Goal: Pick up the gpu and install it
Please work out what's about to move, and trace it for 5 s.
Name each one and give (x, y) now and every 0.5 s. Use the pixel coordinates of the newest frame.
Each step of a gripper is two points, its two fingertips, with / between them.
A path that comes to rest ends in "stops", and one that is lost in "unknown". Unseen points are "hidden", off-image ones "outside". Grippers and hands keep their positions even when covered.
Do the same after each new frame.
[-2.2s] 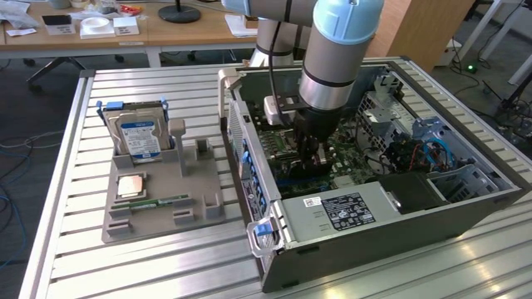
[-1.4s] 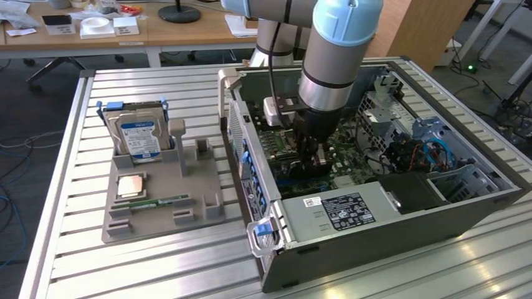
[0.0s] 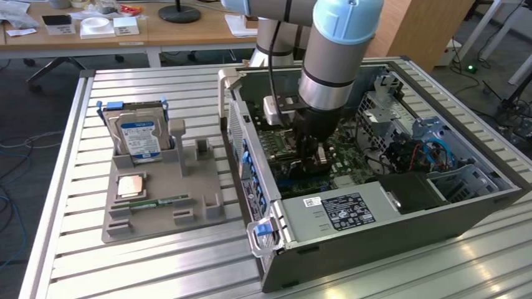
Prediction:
gripper: (300, 163)/(304, 175) (301, 158)/(306, 170) (303, 152)/(308, 164) (305, 146)/(309, 158) (306, 142)/(311, 154) (307, 137)/(312, 150) (308, 134)/(313, 146) (308, 134)/(313, 146) (308, 134)/(313, 146) (308, 134)/(313, 146) (310, 139)/(311, 141)

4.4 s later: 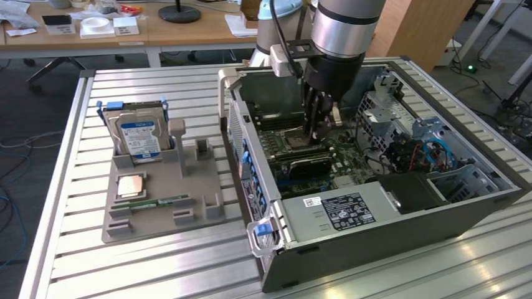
gripper: (308, 134)/(313, 146) (310, 138)/(312, 142) (311, 140)/(311, 140) (311, 140)/(311, 140) (310, 138)/(310, 139) (307, 140)/(308, 140) (306, 142)/(306, 142) (305, 146)/(305, 146) (304, 149)/(304, 149) stops

